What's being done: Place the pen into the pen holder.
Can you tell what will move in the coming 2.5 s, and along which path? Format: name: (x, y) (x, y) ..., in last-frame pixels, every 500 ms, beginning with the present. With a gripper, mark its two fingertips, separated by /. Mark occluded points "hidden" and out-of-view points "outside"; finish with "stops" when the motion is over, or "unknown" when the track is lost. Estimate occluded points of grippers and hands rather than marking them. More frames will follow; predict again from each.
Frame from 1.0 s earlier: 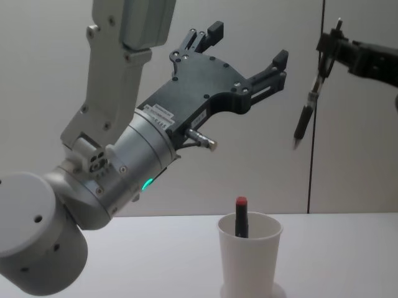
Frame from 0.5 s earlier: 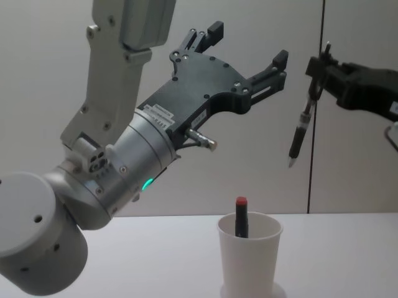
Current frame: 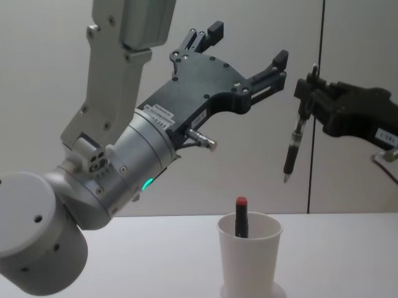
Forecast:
black ballpoint pen: (300, 124) (286, 179) (272, 235) (246, 248) (240, 249) (240, 249)
right gripper: (298, 89)/(310, 82) (288, 105)/(302, 99) (278, 122)/(294, 116) (263, 134)/(293, 125) (256, 138)/(297, 126) (256, 138)/(298, 125)

